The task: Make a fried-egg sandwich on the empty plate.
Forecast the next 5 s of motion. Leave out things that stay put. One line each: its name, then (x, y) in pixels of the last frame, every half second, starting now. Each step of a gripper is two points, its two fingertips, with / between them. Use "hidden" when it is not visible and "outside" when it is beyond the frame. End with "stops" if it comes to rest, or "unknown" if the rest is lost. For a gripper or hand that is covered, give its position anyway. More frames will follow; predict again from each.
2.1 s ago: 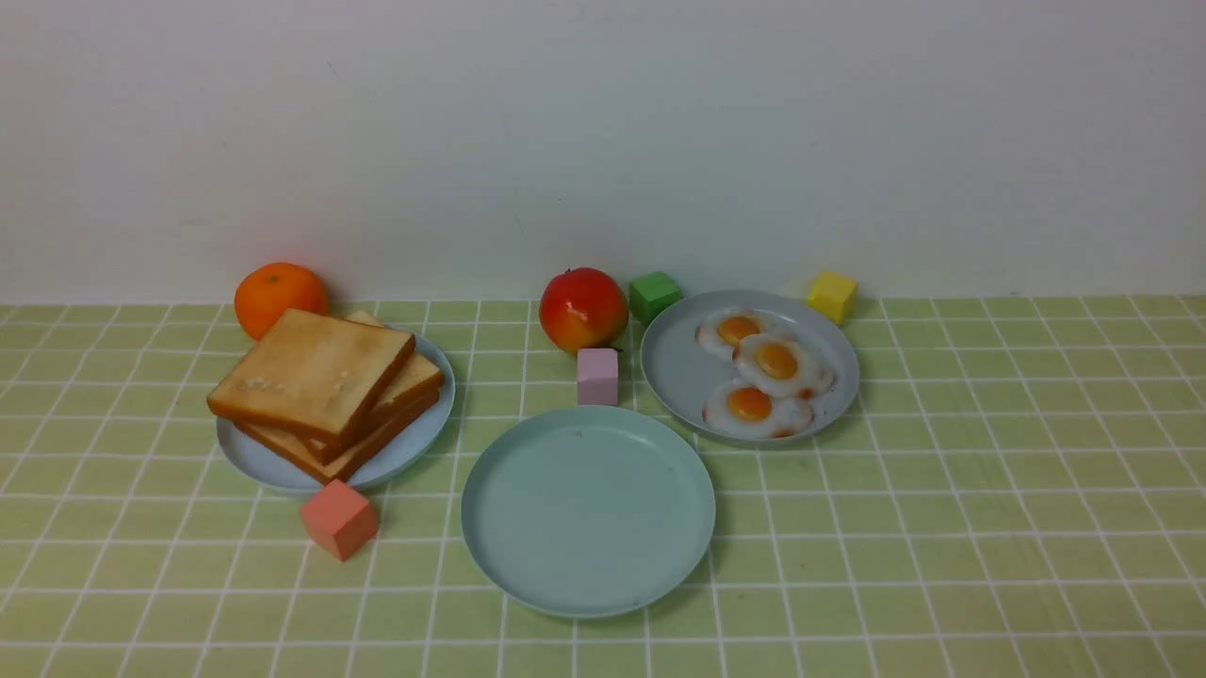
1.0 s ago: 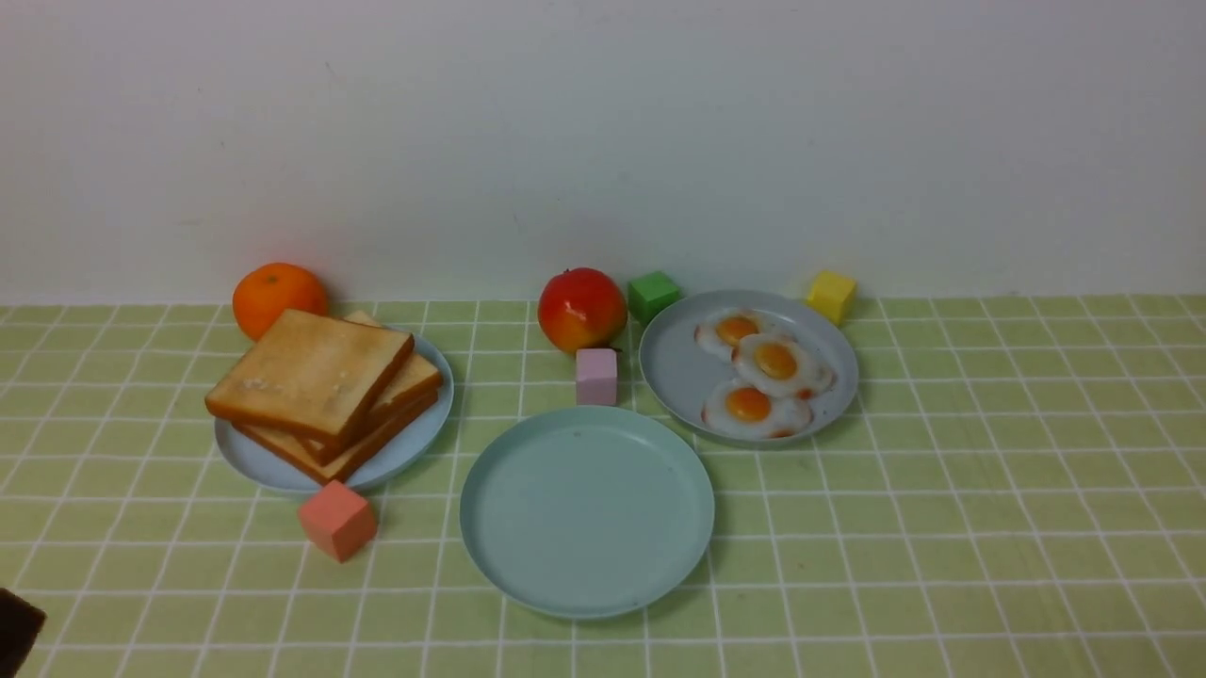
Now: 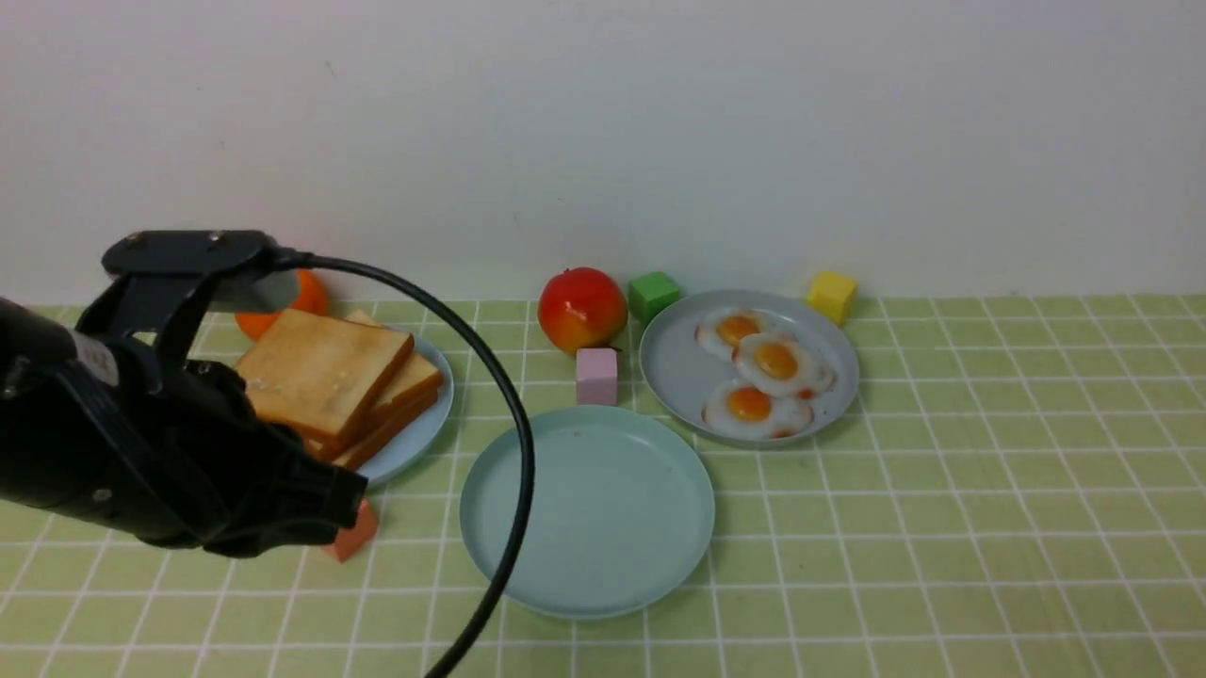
toast slice: (311, 375) (311, 375) (309, 375) (307, 376) (345, 379) (516, 409) (567, 491) (588, 518) stops
robot's left gripper: (325, 519)/(332, 520) (350, 459)/(356, 461) (357, 342)/(385, 349) (357, 363)/(404, 384) (368, 344)/(389, 354) (619, 406)/(628, 414) (635, 475)/(653, 494) (647, 426)/(698, 459) (364, 445)/(364, 445) (192, 572)/(192, 572) (192, 570)/(192, 571)
robot's right gripper: outside outside outside outside outside outside outside outside (904, 460)/(949, 465) (796, 351)/(833, 344) (729, 353)/(785, 335)

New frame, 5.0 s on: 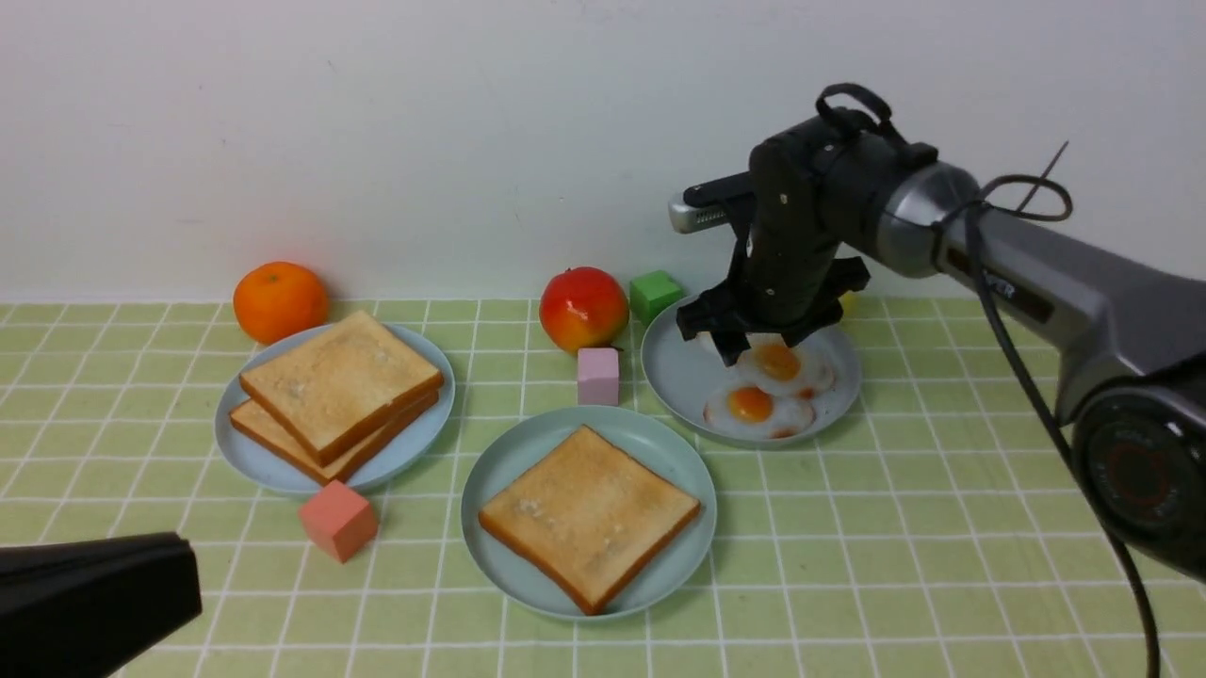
fried egg: (782, 363) (784, 360) (787, 352) (803, 329) (750, 350) (614, 439) (619, 452) (619, 464) (610, 471) (584, 495) (584, 495)
robot's left gripper: (192, 570)/(192, 571) (191, 563)/(191, 563) (191, 557)/(191, 558) (189, 555)/(189, 555) (189, 588)/(190, 590) (187, 608)/(189, 611) (186, 607)/(190, 613) (185, 606)/(191, 614) (185, 604)/(192, 614) (245, 638)/(255, 650) (461, 591)/(466, 594)
robot's right gripper: (729, 353)/(785, 335) (720, 356)/(776, 333) (735, 350)/(767, 333) (762, 324)/(771, 318) (677, 274)/(689, 267) (567, 393)/(577, 386) (566, 408)/(576, 400) (565, 423)/(574, 415) (551, 435)/(586, 416) (569, 401)/(630, 371) (826, 312)/(826, 312)

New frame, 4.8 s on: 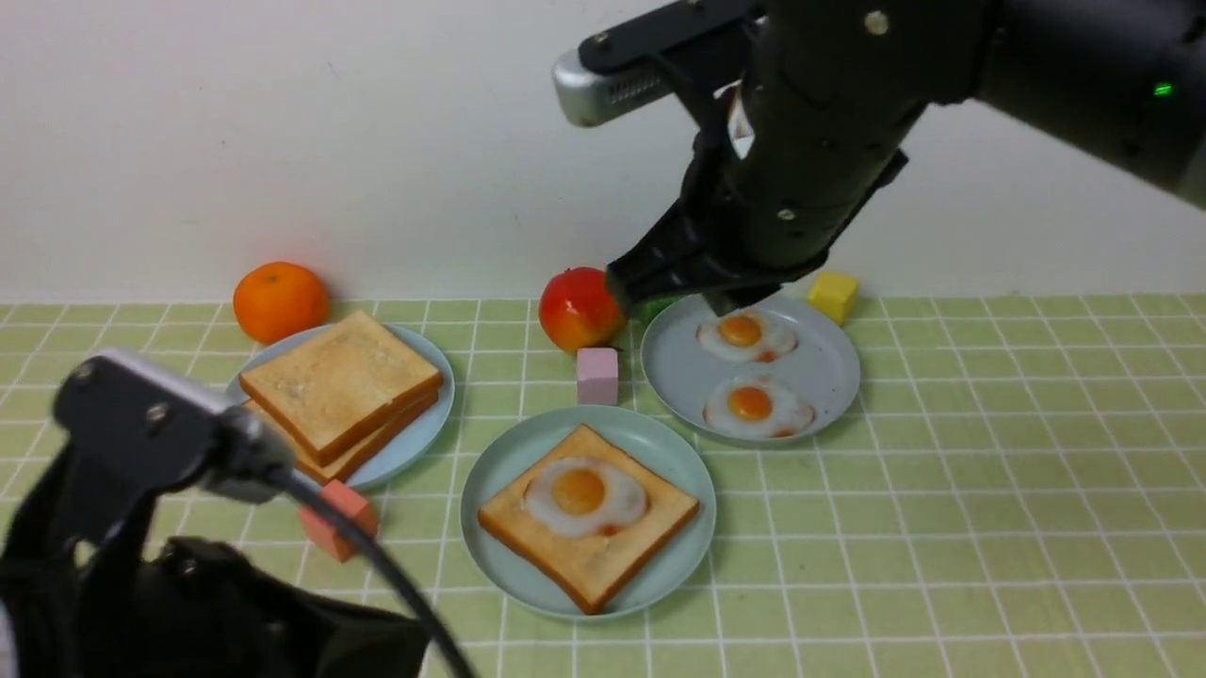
toast slice: (341, 386) (341, 386) (341, 386) (341, 386) (341, 386) (339, 384) (454, 444) (603, 478) (601, 491) (598, 503) (597, 508)
robot's left gripper: (400, 642)/(412, 650) (475, 493)/(475, 493) (394, 380)/(398, 381) (346, 380)/(387, 405) (352, 406)/(384, 437) (358, 412)/(366, 419) (490, 456)/(497, 461) (635, 493)/(642, 500) (631, 529)/(638, 537) (609, 510)/(655, 553) (674, 312)/(674, 313)
robot's right gripper: (718, 294)/(723, 291) (1061, 420)/(1061, 420) outside outside outside outside outside outside outside outside outside

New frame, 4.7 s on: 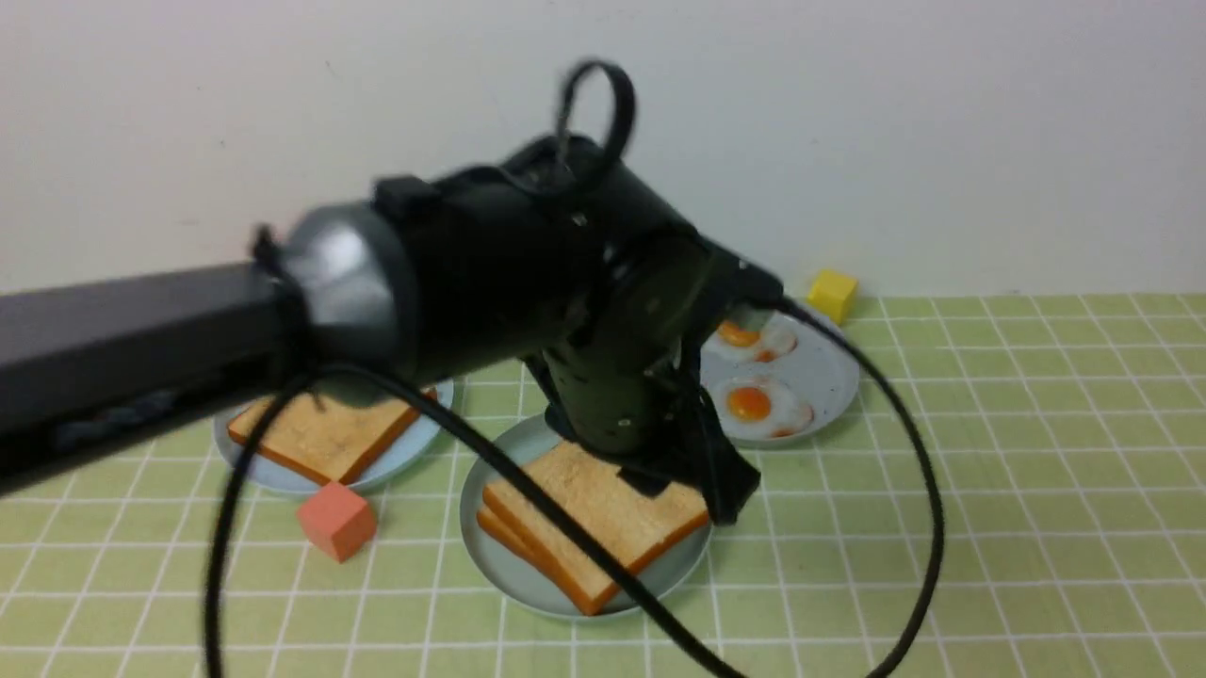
robot's left gripper: (626, 445)/(663, 473) (510, 455)/(510, 455) outside outside outside outside outside outside outside outside outside

